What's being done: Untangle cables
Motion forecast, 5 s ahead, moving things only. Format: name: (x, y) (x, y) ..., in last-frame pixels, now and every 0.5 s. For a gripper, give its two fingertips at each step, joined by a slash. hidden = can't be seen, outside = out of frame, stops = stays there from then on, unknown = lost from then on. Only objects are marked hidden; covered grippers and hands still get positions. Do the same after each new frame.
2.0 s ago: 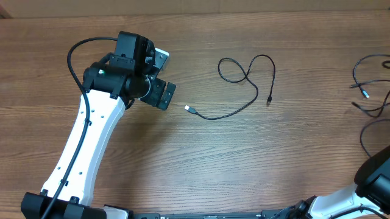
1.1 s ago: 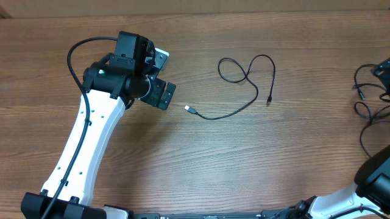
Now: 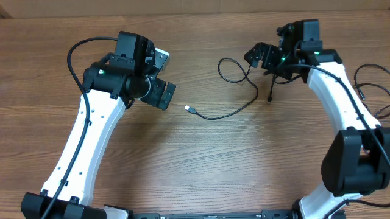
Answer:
black USB cable with silver plug: (236, 87) (236, 87) (236, 87) (231, 83) (299, 39) (357, 17) (361, 54) (367, 41) (371, 30) (342, 33) (318, 38)
robot's right gripper: (246, 57)/(269, 66) (237, 69)/(254, 76) (243, 72)/(246, 73) (244, 65)/(244, 65) outside outside outside outside outside (376, 5)/(377, 6) (342, 16)/(365, 32)

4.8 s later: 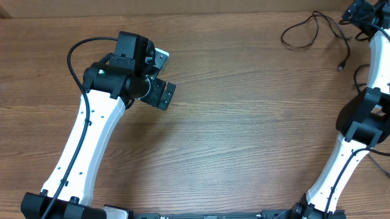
robot's left gripper: (141, 82)/(171, 95) (141, 82)/(171, 95) (141, 82)/(171, 95) (141, 82)/(170, 95) (140, 82)/(169, 95) (140, 64)/(172, 78) (132, 76)/(167, 90) (112, 116)/(146, 120) (107, 128)/(139, 127) stops
robot's right gripper: (354, 10)/(378, 26) (321, 11)/(346, 26) (246, 37)/(276, 42) (238, 40)/(268, 44) stops

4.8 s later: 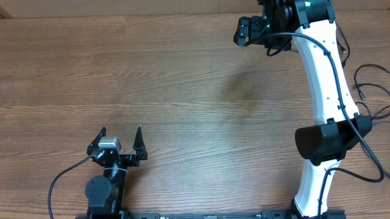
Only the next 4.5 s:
robot's right gripper: (238, 40)/(268, 44) (238, 40)/(268, 44) (244, 34)/(275, 35) (254, 64)/(284, 61) (271, 99)/(302, 94) (278, 119)/(307, 118) (280, 123)/(313, 120) stops

